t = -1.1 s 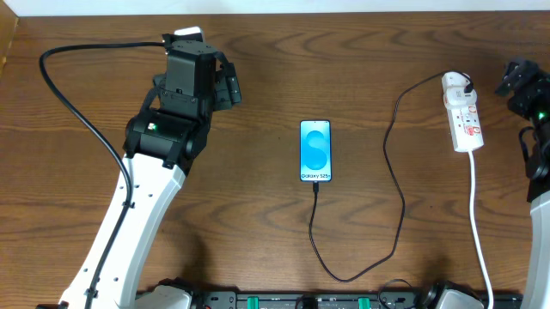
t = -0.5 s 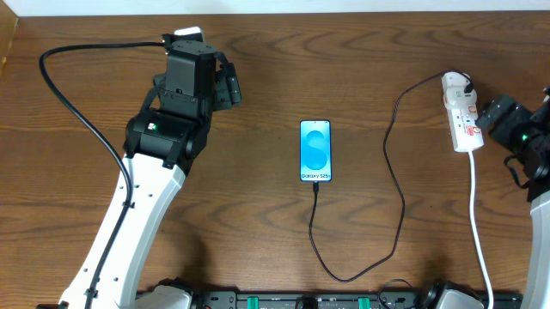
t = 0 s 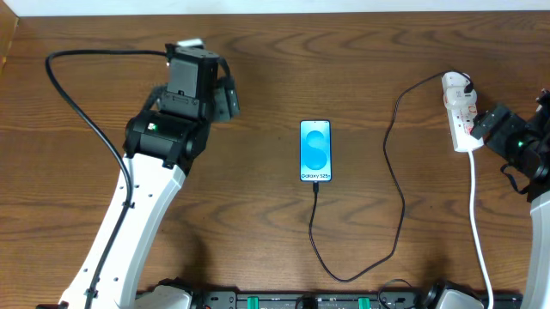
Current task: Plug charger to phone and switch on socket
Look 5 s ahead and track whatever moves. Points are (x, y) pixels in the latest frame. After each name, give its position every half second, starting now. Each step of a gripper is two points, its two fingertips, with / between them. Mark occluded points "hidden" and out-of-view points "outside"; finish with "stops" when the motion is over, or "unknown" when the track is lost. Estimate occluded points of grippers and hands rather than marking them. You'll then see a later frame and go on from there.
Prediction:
left gripper: (172, 102)/(231, 94) (164, 124)/(222, 113) (150, 135)/(201, 120) (141, 149)/(187, 132) (137, 168)/(180, 151) (134, 183)/(174, 166) stops

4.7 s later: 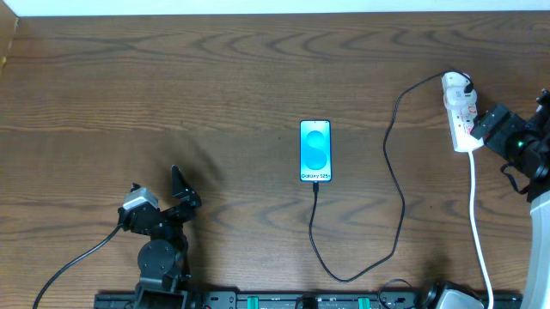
right gripper: (472, 134)/(475, 128) (472, 134)/(475, 128) (456, 101)/(497, 114) (432, 140)/(478, 154) (431, 163)/(477, 175) (432, 165)/(481, 176) stops

